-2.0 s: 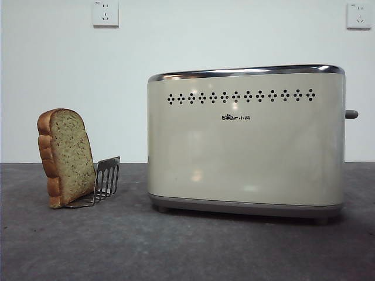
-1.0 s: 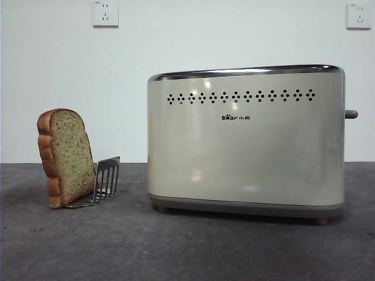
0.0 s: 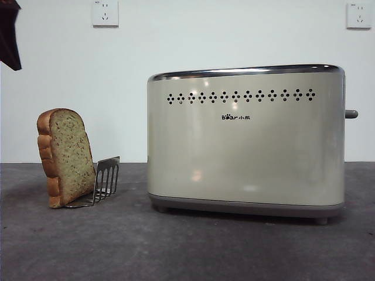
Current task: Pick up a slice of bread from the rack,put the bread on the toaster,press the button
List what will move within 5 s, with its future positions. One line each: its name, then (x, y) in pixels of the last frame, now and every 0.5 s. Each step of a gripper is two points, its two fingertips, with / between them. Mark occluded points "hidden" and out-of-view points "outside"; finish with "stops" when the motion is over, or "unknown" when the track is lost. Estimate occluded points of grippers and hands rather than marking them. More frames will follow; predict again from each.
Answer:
slice of bread: (66, 158) (66, 158) (66, 158) (66, 158) (66, 158) (66, 156) (71, 133) (92, 69) (147, 2) (201, 6) (221, 26)
left gripper: (15, 70)/(20, 68) (29, 93)/(55, 82) (36, 121)/(83, 100) (48, 125)/(87, 113) (55, 123)/(77, 123) (63, 121)/(72, 123) (65, 99)/(75, 101) (62, 66)/(72, 68) outside outside outside

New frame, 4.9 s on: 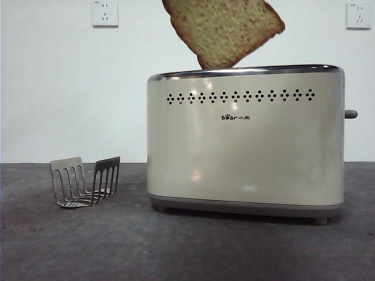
slice of bread: (221, 19) (219, 48) (226, 63) (235, 73) (246, 72) (246, 72) (246, 72) (246, 72) (246, 86) (246, 102) (246, 110)
grey toaster lever: (352, 114) (352, 114) (352, 114) (352, 114) (352, 114) (352, 114) (352, 114) (352, 115) (351, 127) (351, 142) (350, 153)
left gripper: outside (201, 14)/(205, 12) (216, 37)/(220, 35) (231, 55)/(235, 53) (243, 55)/(248, 53) outside outside outside outside outside outside
right gripper: outside outside outside outside outside outside (354, 59)/(352, 57) (349, 87)/(348, 85) (345, 121)/(343, 119) (344, 136)/(342, 134) (344, 147)/(342, 145)

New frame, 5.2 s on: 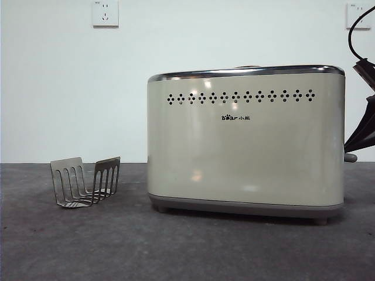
slice of bread: (246, 112) (246, 112) (246, 113) hidden (246, 90) (246, 84) stops
grey toaster lever: (350, 157) (350, 159) (350, 161) (350, 153) (351, 128) (351, 124) stops
right gripper: (343, 152)/(342, 150) (344, 153)/(342, 151) (345, 154)/(343, 153) (344, 146)/(342, 145) (351, 124)/(349, 122) outside outside outside outside outside outside

